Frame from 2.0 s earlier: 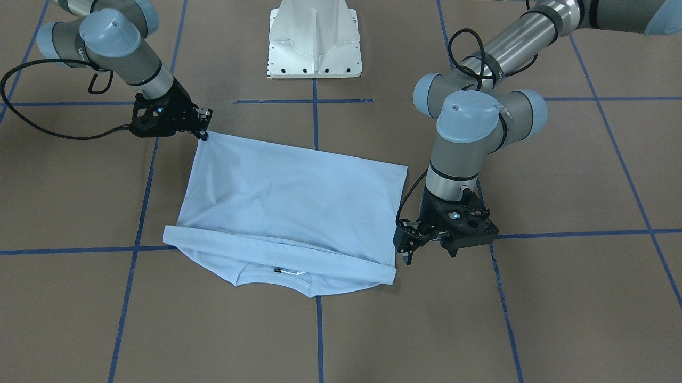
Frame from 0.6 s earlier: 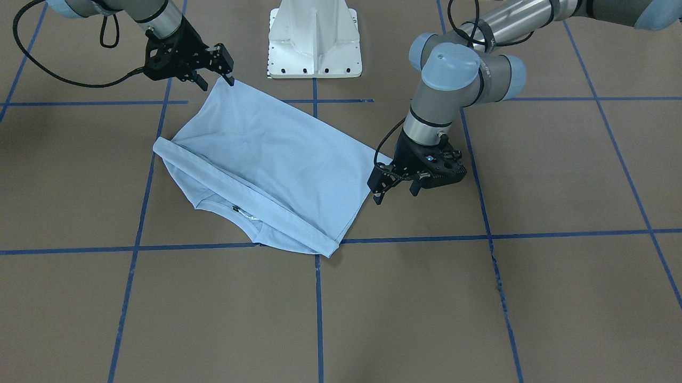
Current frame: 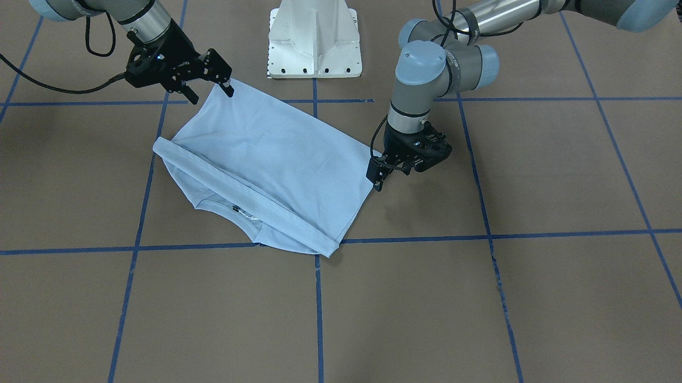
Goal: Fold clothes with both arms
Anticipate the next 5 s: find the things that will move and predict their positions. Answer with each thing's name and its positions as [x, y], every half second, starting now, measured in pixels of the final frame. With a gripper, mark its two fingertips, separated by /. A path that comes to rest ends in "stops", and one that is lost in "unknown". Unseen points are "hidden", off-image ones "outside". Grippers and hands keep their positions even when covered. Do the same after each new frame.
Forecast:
light blue T-shirt: [273, 169] [273, 169] [273, 169] [273, 169] [273, 169] [273, 169] [273, 169] [288, 182] [296, 197] [299, 215] [299, 227]
robot's left gripper: [404, 175]/[377, 189] [402, 168]/[376, 182] [398, 164]/[373, 177] [395, 154]/[370, 167] [395, 153]/[370, 165] [387, 158]/[377, 164] [381, 161]/[380, 161] [397, 191]/[396, 191] [397, 246]/[397, 246] [378, 286]/[378, 286] [373, 314]/[372, 314]

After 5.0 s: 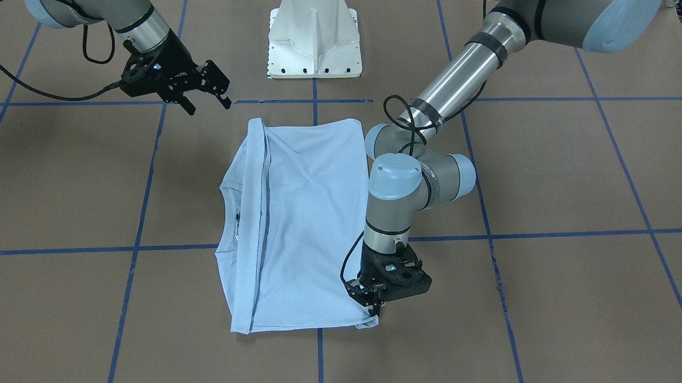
robot's left gripper: [373, 314]/[372, 314] [388, 323]/[375, 326] [425, 310]/[384, 316] [435, 260]/[392, 263] [434, 244]/[391, 247] stops
robot's right gripper: [229, 108]/[196, 114] [229, 115]/[196, 120] [243, 127]/[206, 129] [268, 127]/[229, 133] [277, 120]/[244, 128] [271, 121]/[250, 127] [269, 120]/[255, 125] [270, 120]/[258, 124] [267, 125]/[257, 129] stops

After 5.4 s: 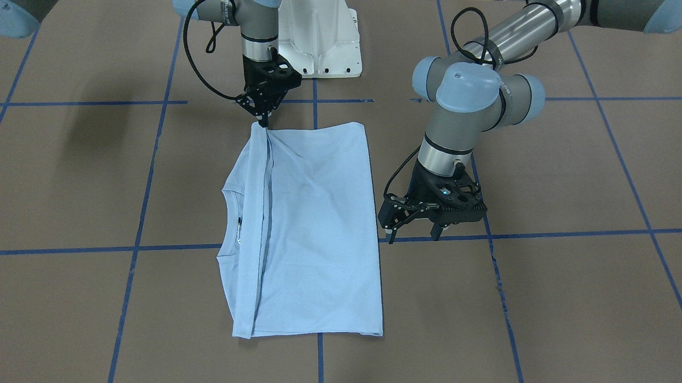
light blue T-shirt: [305, 231] [298, 226] [291, 221] [285, 217] stops
robot's left gripper: [432, 239]/[391, 241] [430, 238]/[389, 240] [431, 238]/[389, 240] [430, 239]/[389, 240] [429, 238]/[387, 240] [424, 239]/[381, 239] [419, 238]/[377, 237] [414, 236]/[371, 233] stops
robot's right gripper: [264, 127]/[264, 127] [250, 132]/[250, 132] [226, 125]/[226, 125] [215, 116]/[214, 116] [236, 128]/[212, 130] [261, 152]/[222, 155] [258, 154]/[220, 158] [247, 153]/[211, 158] [241, 162]/[218, 166] [237, 164]/[228, 166] [233, 165]/[232, 165]

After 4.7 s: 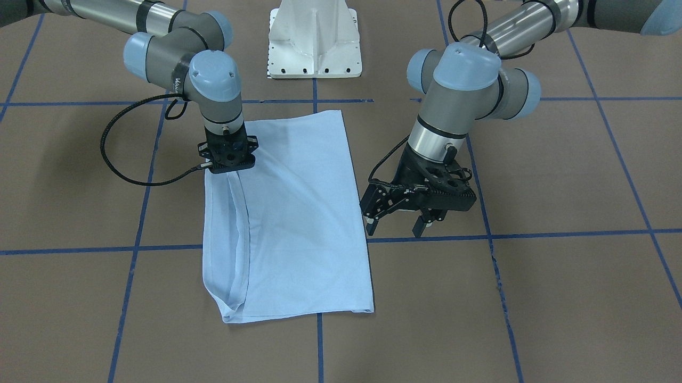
robot's right gripper: [233, 165]/[231, 165] [231, 166]/[230, 166] [208, 172]/[208, 172] [197, 175]/[196, 175] [220, 194]/[191, 198] [245, 237]/[204, 241] [245, 251]/[215, 255] [249, 249]/[218, 253] [243, 242]/[212, 245] [238, 240]/[208, 243] [230, 241]/[198, 245]

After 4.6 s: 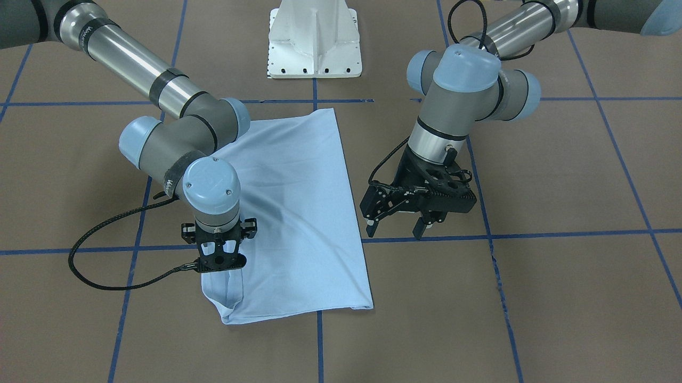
robot's left gripper: [414, 237]/[371, 234] [413, 237]/[370, 234] [412, 237]/[369, 234] [409, 236]/[366, 233] [377, 200]/[339, 200] [355, 152]/[325, 159] [346, 123]/[320, 135] [341, 109]/[316, 121] stops
robot's right gripper: [238, 240]/[207, 243] [227, 242]/[196, 246] [198, 252]/[166, 257] [202, 258]/[166, 265] [209, 213]/[163, 225] [194, 168]/[149, 178] stops

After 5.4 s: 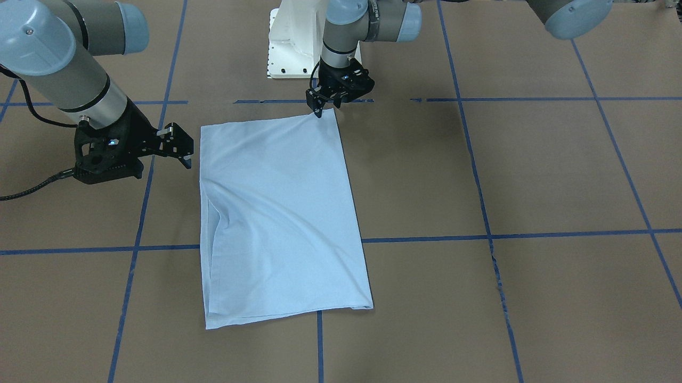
light blue T-shirt: [281, 219] [282, 219] [282, 219] [285, 214] [290, 208] [293, 202] stops
robot's left gripper: [336, 107]/[318, 116] [328, 111]/[324, 113] [327, 114]/[326, 114] [338, 106]/[337, 107] [351, 97]/[350, 98] [351, 98]/[350, 98] [348, 99]/[347, 99] [345, 99]/[345, 99] [343, 98]/[342, 98] stops
robot's right gripper: [189, 166]/[143, 175] [187, 167]/[141, 176] [186, 167]/[141, 176] [192, 165]/[148, 172] [227, 155]/[187, 155] [265, 138]/[234, 127] [269, 124]/[241, 109] [268, 121]/[241, 105] [274, 119]/[251, 102] stops

